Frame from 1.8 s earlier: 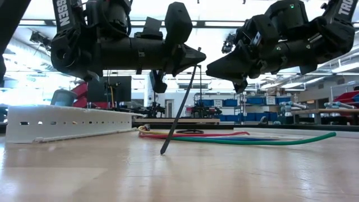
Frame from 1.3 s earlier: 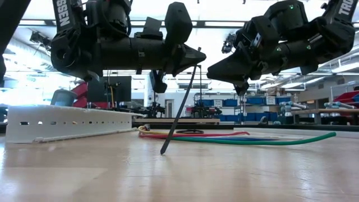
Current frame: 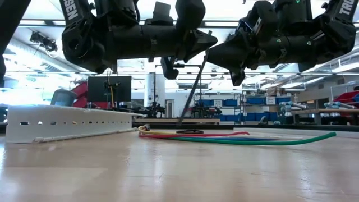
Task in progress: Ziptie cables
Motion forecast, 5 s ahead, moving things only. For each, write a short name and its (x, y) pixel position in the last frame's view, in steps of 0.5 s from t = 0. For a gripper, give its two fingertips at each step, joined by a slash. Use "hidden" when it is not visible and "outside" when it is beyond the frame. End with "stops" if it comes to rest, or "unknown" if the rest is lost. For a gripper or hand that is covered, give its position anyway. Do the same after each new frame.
black zip tie: (197, 81) (194, 90) (193, 97) (199, 94) (198, 93) (195, 103) (203, 107) (212, 110) (208, 114) (201, 117) (194, 121)
robot's left gripper: (217, 39)/(217, 39) (214, 47)/(214, 47) (209, 52)/(209, 51) (221, 45)/(221, 45) (221, 47)/(222, 46) (226, 48)/(227, 47) (232, 54)/(233, 53) (234, 60)/(234, 58) (233, 61)/(233, 59) (232, 64)/(232, 64) (195, 75)/(195, 75)
robot's right gripper: (206, 52)/(205, 56) (204, 57)/(204, 61) (205, 61)/(205, 65) (206, 57)/(205, 61) (206, 61)/(206, 61) (210, 63)/(210, 63) (215, 68)/(215, 68) (218, 73)/(218, 73) (219, 75)/(219, 75) (220, 80)/(220, 80) (228, 102)/(228, 103)

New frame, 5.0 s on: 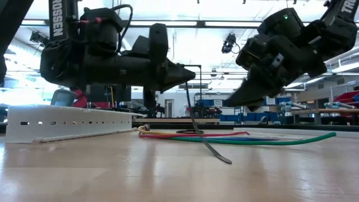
black zip tie: (194, 121) (193, 124) (201, 121) (206, 119) (217, 113) (226, 117) (221, 113) (222, 111) (224, 106) (218, 96) (206, 86)
robot's left gripper: (195, 75)/(195, 75) (193, 83)/(193, 83) (197, 78)/(197, 78) (198, 78)/(198, 77) (205, 66)/(205, 66) (203, 68)/(203, 68) (202, 69)/(202, 69) (202, 69)/(202, 68) (201, 67)/(201, 66) (205, 60)/(205, 59) (193, 68)/(193, 68)
robot's right gripper: (228, 102)/(228, 103) (238, 108)/(238, 108) (203, 107)/(203, 107) (216, 113)/(212, 105) (220, 114)/(214, 106) (246, 137)/(237, 129) (230, 128)/(227, 125) (220, 116)/(215, 109) (231, 122)/(227, 118) (222, 104)/(222, 104) (204, 71)/(204, 71)

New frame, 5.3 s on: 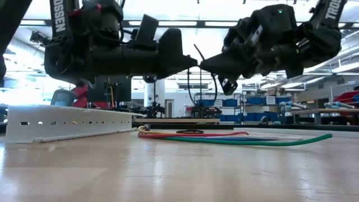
black zip tie: (202, 83) (205, 78) (205, 78) (204, 78) (204, 78) (204, 80) (199, 83) (195, 86) (196, 83) (195, 80) (194, 74)
robot's left gripper: (198, 61)/(198, 61) (202, 53)/(202, 53) (202, 56)/(202, 56) (201, 55)/(201, 55) (201, 55)/(201, 55) (202, 60)/(202, 60) (210, 66)/(210, 66) (200, 71)/(200, 71) (200, 79)/(200, 79) (205, 79)/(205, 79) (209, 69)/(209, 69)
robot's right gripper: (202, 64)/(202, 64) (205, 63)/(205, 63) (204, 63)/(204, 63) (203, 63)/(203, 63) (203, 62)/(203, 62) (201, 60)/(201, 60) (197, 61)/(197, 61) (199, 66)/(199, 67) (200, 83)/(197, 85) (200, 91)/(199, 87) (192, 75)/(191, 70)

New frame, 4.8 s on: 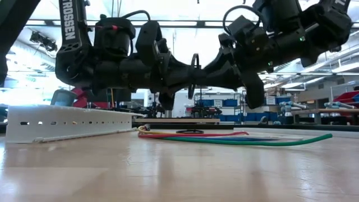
black zip tie: (194, 76) (195, 70) (192, 74) (189, 74) stops
robot's left gripper: (207, 74)/(207, 74) (209, 68)/(209, 68) (209, 64)/(209, 64) (197, 72)/(197, 72) (202, 67)/(202, 67) stops
robot's right gripper: (196, 81)/(195, 77) (193, 74)/(193, 74) (195, 85)/(195, 85) (196, 82)/(196, 80) (193, 70)/(192, 68) (193, 68)/(193, 68) (193, 77)/(193, 77) (194, 80)/(194, 80) (194, 81)/(194, 80) (195, 82)/(195, 81) (202, 79)/(201, 76)

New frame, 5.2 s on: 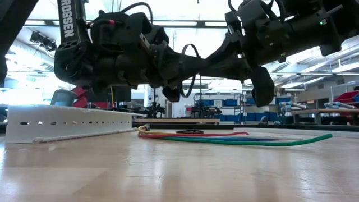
black zip tie: (190, 70) (192, 72) (194, 73) (199, 75) (195, 74) (189, 77) (190, 75) (193, 73) stops
robot's left gripper: (209, 63)/(209, 63) (214, 68)/(214, 68) (214, 68)/(214, 68) (214, 69)/(214, 69) (214, 70)/(214, 70) (206, 73)/(206, 73) (206, 71)/(206, 71) (209, 68)/(209, 68) (209, 69)/(209, 68) (210, 64)/(210, 64) (209, 67)/(209, 67)
robot's right gripper: (200, 71)/(199, 67) (202, 72)/(201, 69) (201, 68)/(201, 68) (201, 77)/(201, 77) (203, 85)/(203, 84) (202, 80)/(201, 79) (199, 74)/(198, 69) (197, 68)/(196, 65) (196, 71)/(196, 71) (196, 80)/(196, 80) (201, 76)/(200, 73)

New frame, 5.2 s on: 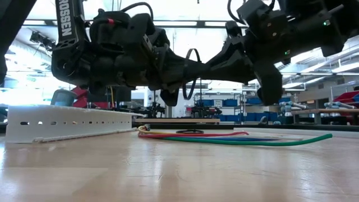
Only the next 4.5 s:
black zip tie: (191, 74) (194, 72) (204, 70) (193, 86) (195, 97) (186, 111) (168, 121) (152, 122) (149, 111) (132, 101)
robot's left gripper: (209, 68)/(209, 68) (210, 66)/(210, 66) (217, 65)/(217, 65) (208, 83)/(208, 83) (206, 88)/(206, 88) (198, 112)/(198, 112) (176, 112)/(176, 112) (160, 121)/(160, 121) (162, 100)/(162, 100) (140, 92)/(140, 92)
robot's right gripper: (201, 75)/(200, 71) (198, 68)/(198, 66) (198, 72)/(198, 72) (201, 79)/(201, 79) (210, 98)/(210, 95) (232, 100)/(233, 98) (245, 92)/(245, 93) (232, 93)/(232, 95) (198, 102)/(200, 104) (156, 104)/(159, 105)

